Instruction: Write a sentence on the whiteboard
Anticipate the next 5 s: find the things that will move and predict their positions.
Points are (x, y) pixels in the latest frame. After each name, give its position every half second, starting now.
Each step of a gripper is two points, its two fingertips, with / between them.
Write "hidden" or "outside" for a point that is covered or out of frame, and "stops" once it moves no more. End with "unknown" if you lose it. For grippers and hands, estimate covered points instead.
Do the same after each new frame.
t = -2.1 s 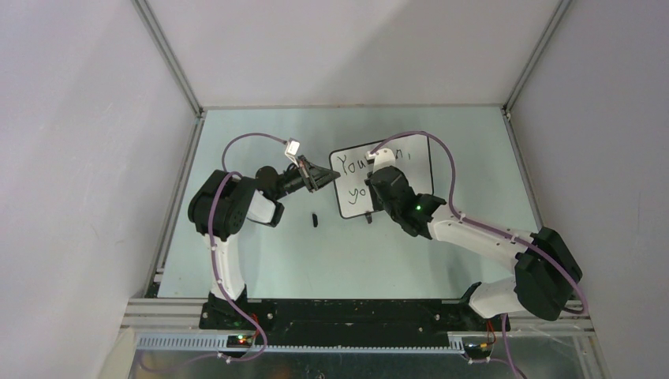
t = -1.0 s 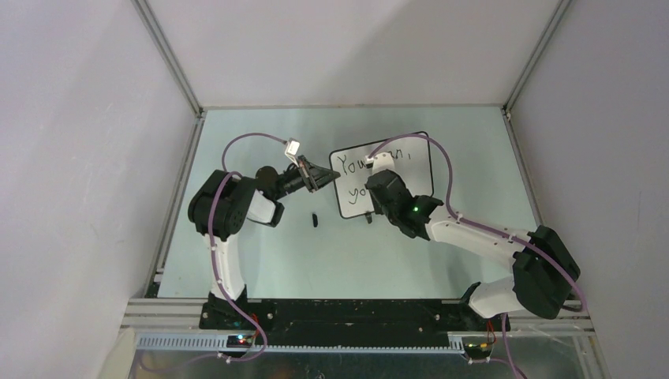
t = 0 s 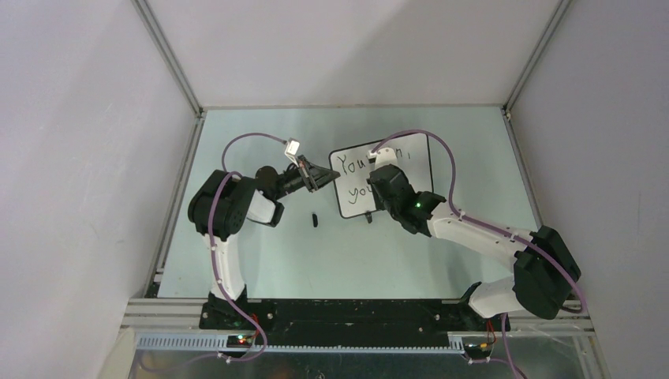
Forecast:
robot's right gripper: (380, 190)/(381, 190) (380, 189)/(381, 188) (380, 188)/(381, 187) (381, 189)/(382, 189) (382, 191)/(383, 191) (386, 188)/(387, 188) (397, 195)/(399, 195) stops

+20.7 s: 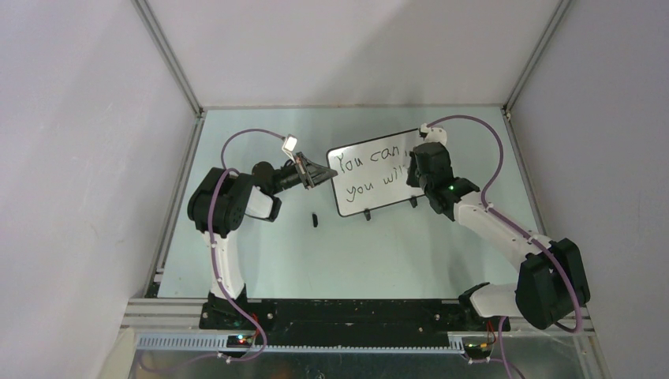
white marker pen: (411, 170) (413, 176) (417, 178) (418, 179) (418, 179) (418, 178) (423, 177) (426, 185) (423, 191) (419, 195) (415, 195)
robot's left gripper: (337, 171)/(337, 171) (337, 172)/(337, 172) (337, 171)/(337, 171) (337, 171)/(337, 171) (337, 171)/(337, 171) (337, 171)/(337, 171) (337, 171)/(337, 171) (334, 169)/(336, 171) (309, 177)/(314, 176) (270, 194)/(292, 187) (263, 211)/(286, 199)
robot's right gripper: (412, 169)/(413, 170) (414, 179)/(415, 179) (417, 178)/(418, 178) (419, 180)/(420, 180) (420, 180)/(421, 180) (420, 177)/(421, 178) (425, 174)/(426, 174) (427, 183)/(428, 183) (425, 190)/(426, 190) (419, 192)/(420, 192) (414, 194)/(415, 194)

